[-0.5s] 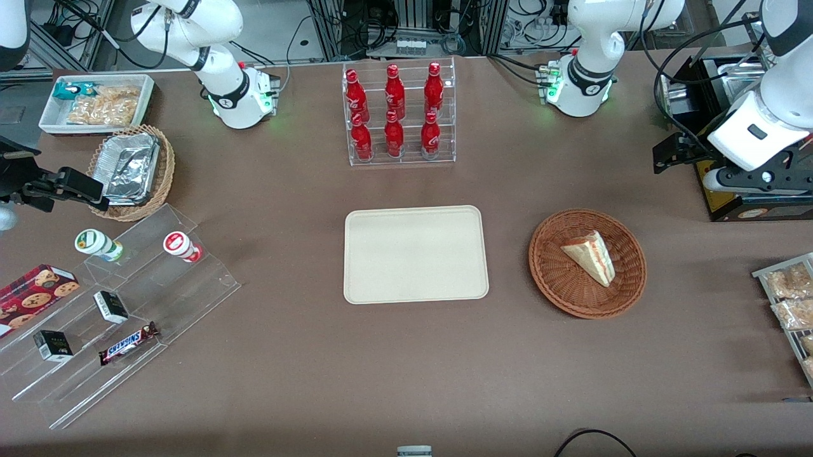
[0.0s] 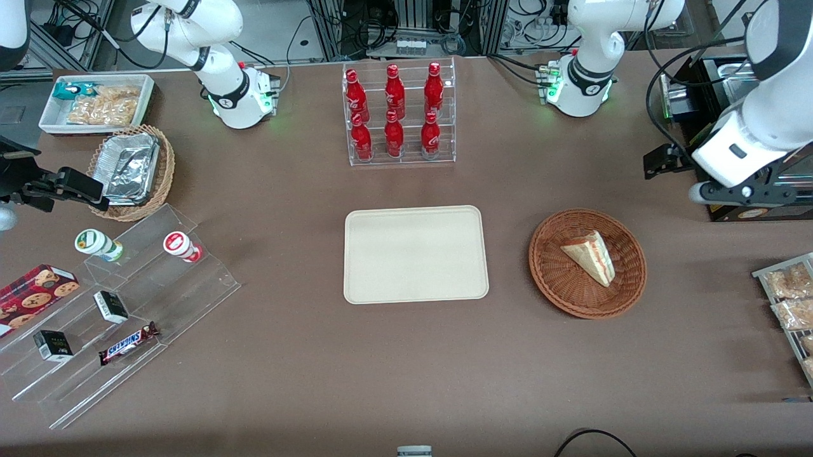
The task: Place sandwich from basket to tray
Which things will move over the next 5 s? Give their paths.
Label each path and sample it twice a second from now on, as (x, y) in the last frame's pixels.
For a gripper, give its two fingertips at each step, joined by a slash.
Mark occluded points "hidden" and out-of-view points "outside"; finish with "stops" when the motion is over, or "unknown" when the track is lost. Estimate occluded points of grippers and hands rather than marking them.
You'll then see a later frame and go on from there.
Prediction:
triangular sandwich: (589, 256) (589, 256) (589, 256) (589, 256) (589, 258) (589, 259) (581, 260) (533, 256) (474, 257) (444, 254) (414, 251)
right gripper: (713, 197)/(730, 197) (670, 213)/(688, 214) (627, 230)/(647, 232) (586, 246)/(606, 249) (587, 253)/(605, 251) (589, 258)/(605, 253) (583, 259)/(596, 253) (529, 259)/(544, 255) (467, 266)/(482, 266) (436, 262)/(453, 262) (405, 258)/(423, 258)

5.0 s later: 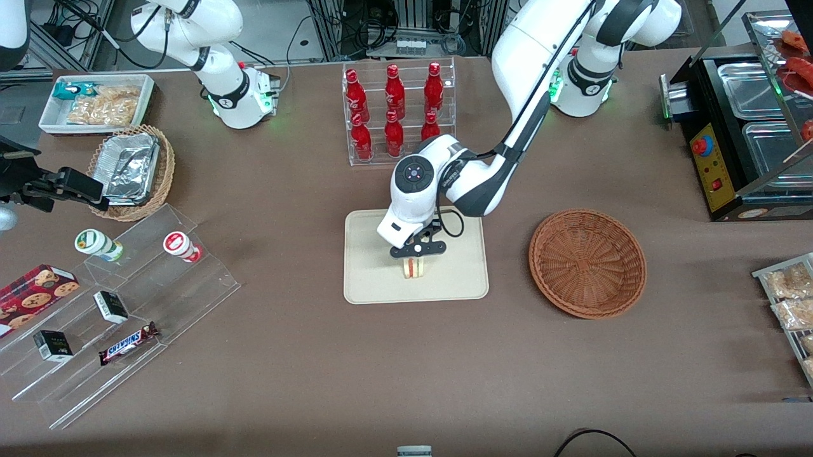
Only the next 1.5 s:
right gripper: (404, 258)/(422, 258) (448, 262)/(467, 262) (493, 265)/(512, 265) (536, 269)/(556, 269)

